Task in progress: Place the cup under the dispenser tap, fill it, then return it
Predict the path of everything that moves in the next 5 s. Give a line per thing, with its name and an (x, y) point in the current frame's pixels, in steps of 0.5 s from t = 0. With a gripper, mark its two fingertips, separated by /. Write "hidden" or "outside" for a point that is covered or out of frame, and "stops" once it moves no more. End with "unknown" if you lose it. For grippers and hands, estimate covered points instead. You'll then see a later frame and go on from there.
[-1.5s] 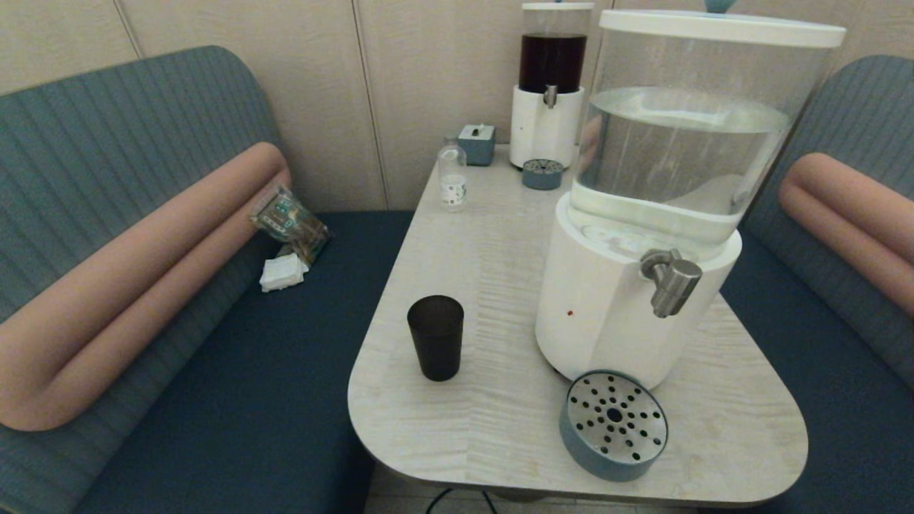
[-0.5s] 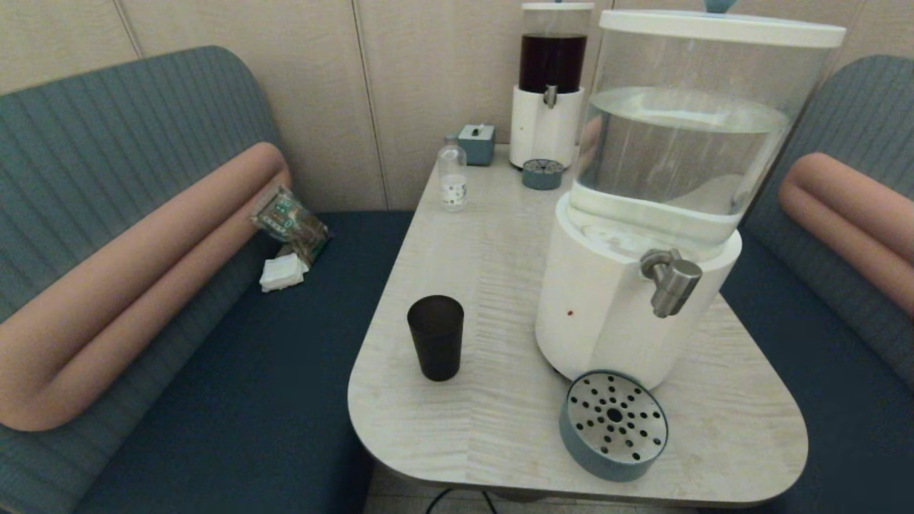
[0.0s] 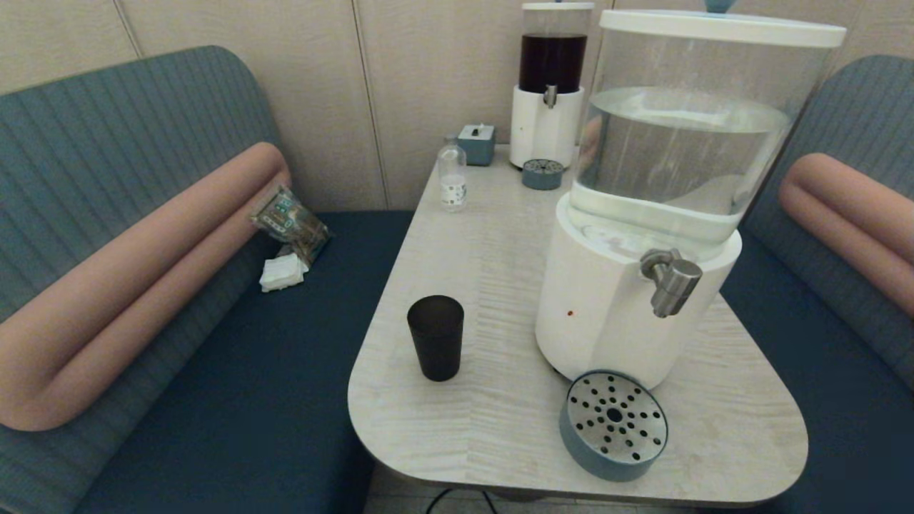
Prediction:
robot's left gripper: outside outside (142, 432)/(143, 433) (231, 322)/(231, 323) (290, 300)/(291, 301) (320, 330)/(331, 345) (337, 331)/(356, 365) (362, 328)/(383, 363) (389, 321)/(410, 359) (409, 314)/(431, 353) (426, 306)/(451, 342)

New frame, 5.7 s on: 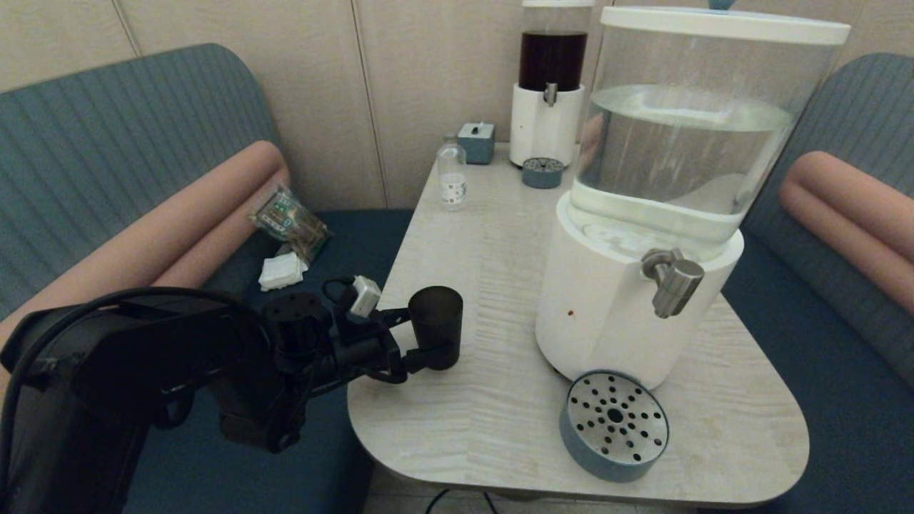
dark plastic cup: (436, 327) (436, 327) (436, 327) (434, 325) (430, 321) (434, 324) (469, 338) (523, 355) (561, 370) (592, 380) (619, 388)
robot's left gripper: (424, 307)/(451, 341) (425, 306)/(452, 341) (425, 307)/(452, 341) (428, 312)/(447, 336) (429, 315)/(444, 335) (421, 312)/(437, 334) (465, 325)/(483, 358) (514, 341)/(535, 379) (552, 355)/(576, 393) (585, 362)/(611, 401) (604, 369)/(631, 408)

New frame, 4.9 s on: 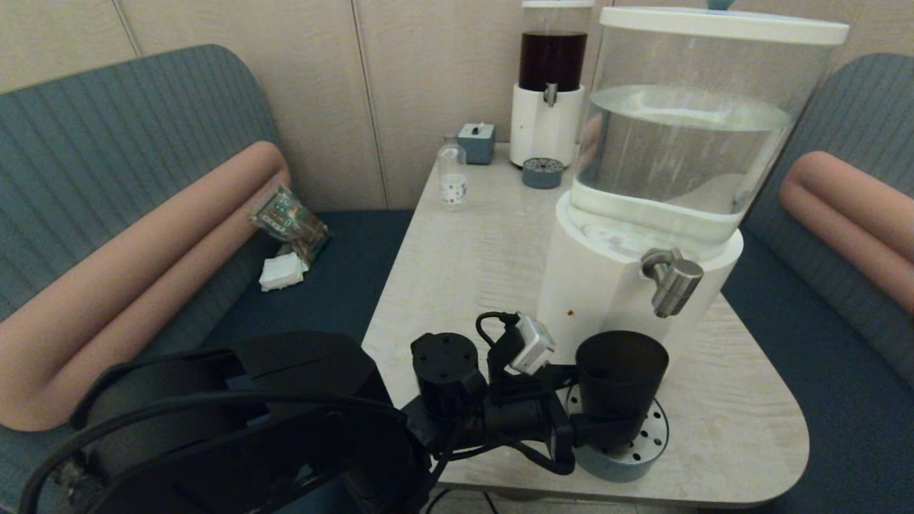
robot's left gripper: (603, 368)/(630, 407) (608, 368)/(635, 405) (608, 369)/(634, 405) (603, 367)/(639, 416) (596, 369)/(639, 429) (579, 383)/(625, 453) (535, 373)/(576, 434) (462, 282)/(463, 283) (218, 142)/(219, 142) outside outside

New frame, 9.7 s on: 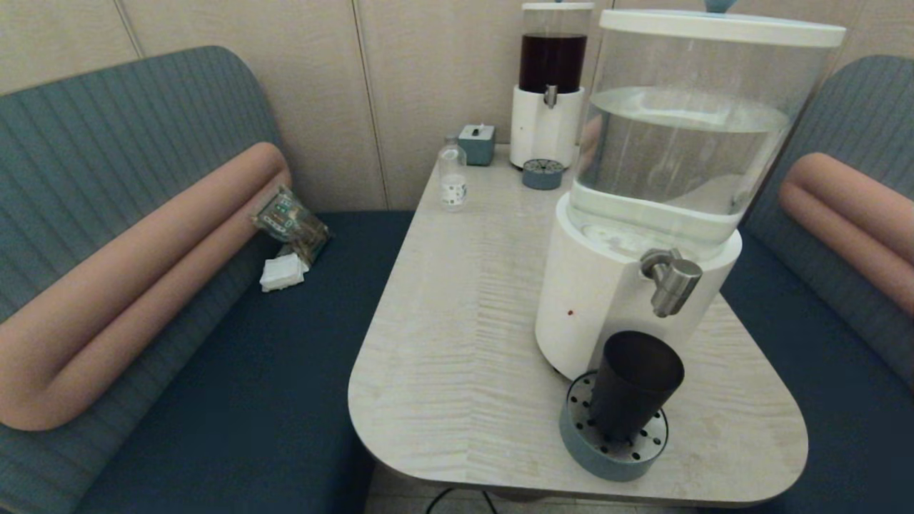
robot's right gripper: outside (883, 256)/(884, 257) (835, 246)/(836, 246) (786, 265)/(787, 265) (744, 272)/(745, 272) (713, 270)/(714, 270) (706, 263)/(706, 263) (700, 263)/(701, 263) (695, 261)/(696, 261) (693, 257)/(694, 257) (689, 256)/(690, 255)

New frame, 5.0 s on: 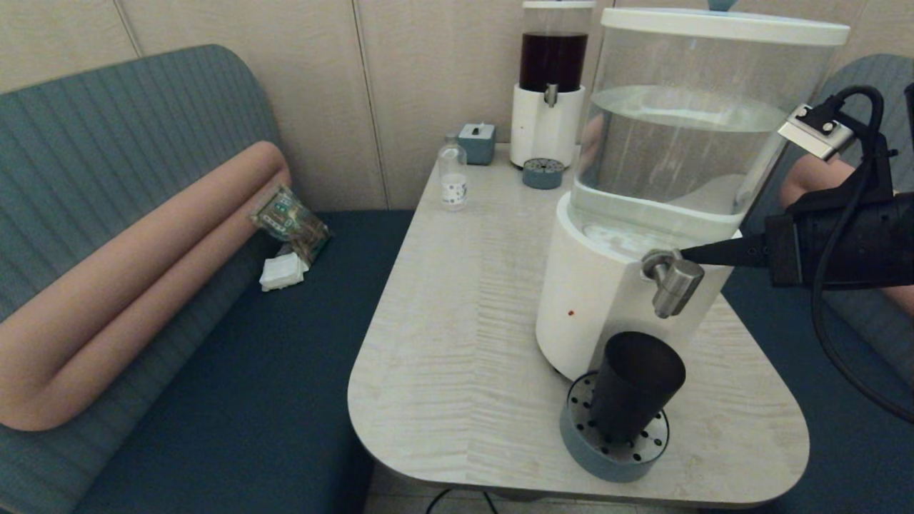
robot's right gripper: (689, 256)/(690, 255) (681, 254)/(682, 254) (672, 256)/(673, 255) (667, 256)/(668, 255) (664, 260)/(664, 260) (659, 260)/(660, 260) stops

